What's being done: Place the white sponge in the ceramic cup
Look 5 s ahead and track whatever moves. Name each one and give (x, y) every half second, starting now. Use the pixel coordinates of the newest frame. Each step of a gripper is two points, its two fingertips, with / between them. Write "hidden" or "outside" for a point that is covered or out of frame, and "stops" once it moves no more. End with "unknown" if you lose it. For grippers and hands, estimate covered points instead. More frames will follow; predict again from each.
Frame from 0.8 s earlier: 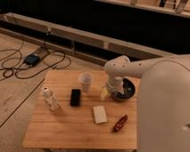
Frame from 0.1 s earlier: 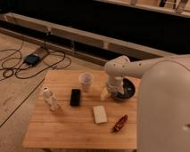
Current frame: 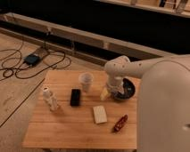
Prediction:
white sponge: (100, 115) (100, 115) (100, 115) (100, 115) (100, 115) (100, 115) (100, 115) (100, 115) (100, 114) (100, 110) (99, 101)
robot's right gripper: (103, 100)/(120, 94) (103, 100)/(120, 94) (103, 100)/(120, 94) (103, 100)/(120, 94) (99, 103)/(117, 96) (92, 111)/(110, 104) (91, 115)/(108, 108) (91, 115)/(108, 108) (96, 114)/(104, 111) (99, 109)/(100, 109) (98, 100)/(100, 99)

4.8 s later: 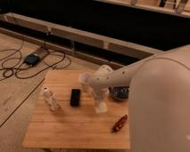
white sponge: (100, 105) (97, 95) (93, 86) (89, 79) (87, 75) (86, 74) (86, 76) (86, 77) (86, 78) stops
robot's right gripper: (99, 104)/(100, 103) (97, 93)/(98, 93) (92, 84)/(93, 84) (88, 76)/(89, 76) (85, 71)/(86, 70) (82, 69)/(83, 69) (82, 71)/(83, 70) (79, 74)/(86, 70) (76, 78)/(89, 70) (77, 78)/(90, 70) (79, 77)/(92, 68)

